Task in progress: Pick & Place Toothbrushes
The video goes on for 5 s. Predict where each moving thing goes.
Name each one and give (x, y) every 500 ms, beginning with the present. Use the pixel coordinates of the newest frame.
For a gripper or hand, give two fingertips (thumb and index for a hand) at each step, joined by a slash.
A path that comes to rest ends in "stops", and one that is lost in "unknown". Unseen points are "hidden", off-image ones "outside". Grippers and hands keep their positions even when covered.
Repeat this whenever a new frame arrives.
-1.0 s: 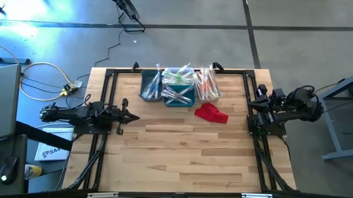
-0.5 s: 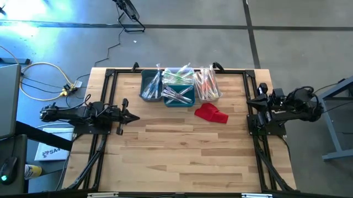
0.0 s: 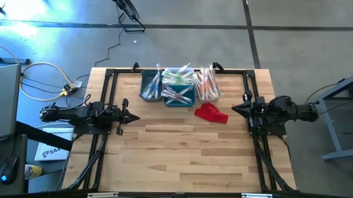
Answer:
human hand: outside outside outside outside outside outside outside (0, 184)/(2, 172) (0, 179)/(6, 166) (0, 174)/(2, 163) (0, 173)/(3, 162)
robot's right gripper: (232, 108)/(232, 108) (226, 112)/(226, 112) (222, 115)/(222, 115) stops

